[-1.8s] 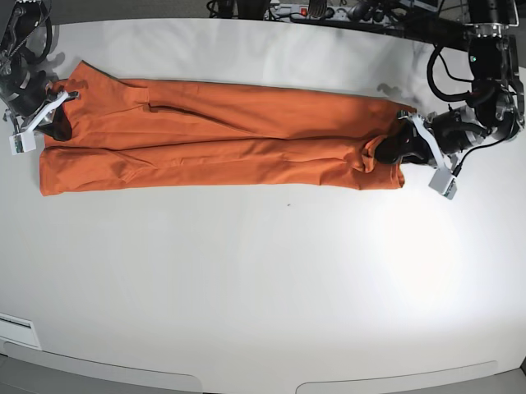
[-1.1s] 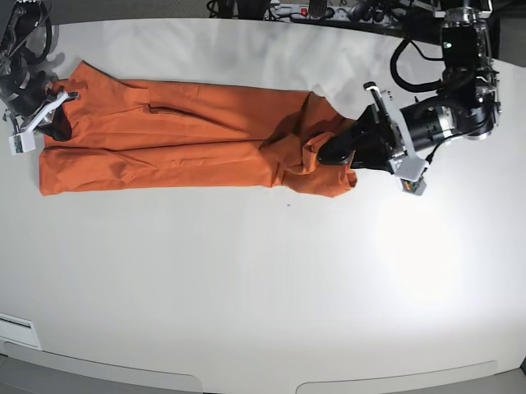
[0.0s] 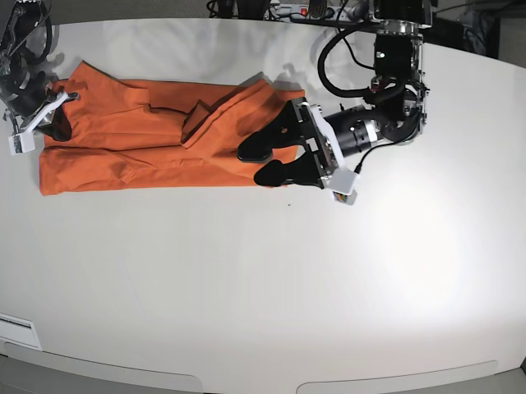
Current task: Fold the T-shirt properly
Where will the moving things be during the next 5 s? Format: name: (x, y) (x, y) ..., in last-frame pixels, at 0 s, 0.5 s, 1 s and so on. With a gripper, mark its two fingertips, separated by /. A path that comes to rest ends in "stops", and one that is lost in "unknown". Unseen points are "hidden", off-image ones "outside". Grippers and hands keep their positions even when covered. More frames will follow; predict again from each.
orange T-shirt: (167, 135) (167, 135) (167, 135) (166, 135) (163, 137) (158, 143) (172, 147) (186, 151) (180, 147) (170, 146) (185, 149)
robot's left gripper: (261, 181)/(245, 159) (285, 166)/(284, 166) (214, 139)/(214, 139) (244, 149)/(244, 148) (231, 146)/(230, 146) (241, 153)/(240, 153) (269, 155)/(269, 155) (270, 155)/(269, 155) (267, 153)/(267, 152) (294, 190)/(282, 176) (330, 185)/(316, 174)
robot's right gripper: (70, 137)/(69, 138) (71, 138)/(70, 138) (70, 138)/(70, 138) (70, 138)/(69, 138) (70, 140)/(69, 140) (48, 144)/(27, 146) (60, 138)/(46, 135) (89, 152)/(79, 149) (96, 149)/(95, 149) (71, 167)/(69, 168) (109, 167)/(107, 169)

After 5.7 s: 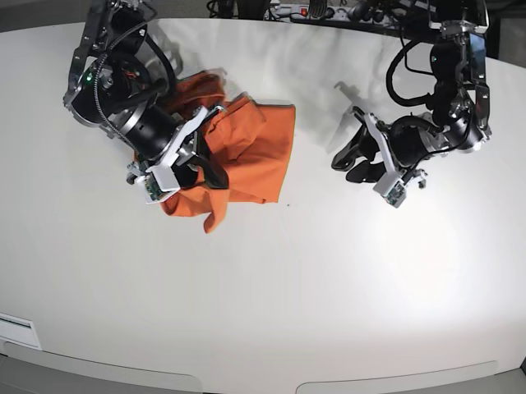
orange T-shirt: (217, 150) (242, 158) (251, 159) (251, 159) (251, 159) (252, 157) (256, 153) (261, 148) (263, 143) (263, 142) (266, 147)
robot's left gripper: (352, 183)/(339, 172) (350, 183)/(336, 171) (360, 183)/(346, 171) (355, 180)/(349, 175) (355, 180)/(349, 175) (355, 180)/(349, 175) (352, 180)/(347, 175) (352, 181)/(346, 176) (359, 168)/(359, 167) (289, 100)/(289, 99) (324, 140)/(324, 139)
robot's right gripper: (226, 186)/(223, 188) (309, 178)/(283, 199) (301, 171)/(275, 202) (254, 94)/(233, 116) (283, 85)/(261, 112) (277, 108)/(275, 111) (318, 85)/(316, 88) (353, 107)/(348, 116) (324, 189)/(318, 197) (248, 222)/(247, 223) (242, 189)/(241, 190)

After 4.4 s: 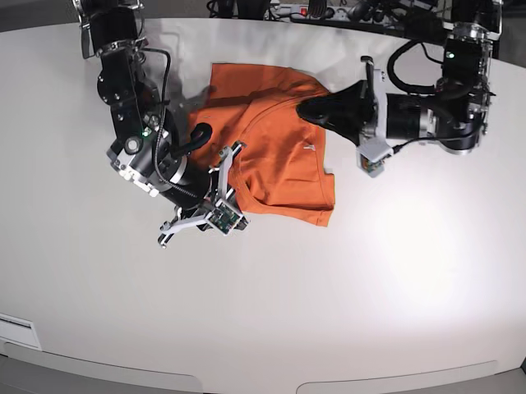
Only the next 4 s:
orange T-shirt: (262, 141) (266, 144) (265, 161) (265, 168) stops
robot's left gripper: (303, 116)/(303, 115) (317, 125)/(317, 124) (315, 194)/(315, 193) (313, 235)/(312, 235) (351, 196)/(351, 196) (343, 61)/(343, 60) outside outside (329, 11)/(329, 11)
robot's right gripper: (251, 223)/(250, 224) (238, 199)/(237, 200) (241, 132)/(240, 133) (224, 150)/(223, 150) (199, 149)/(198, 150) (145, 62)/(144, 63) outside outside outside

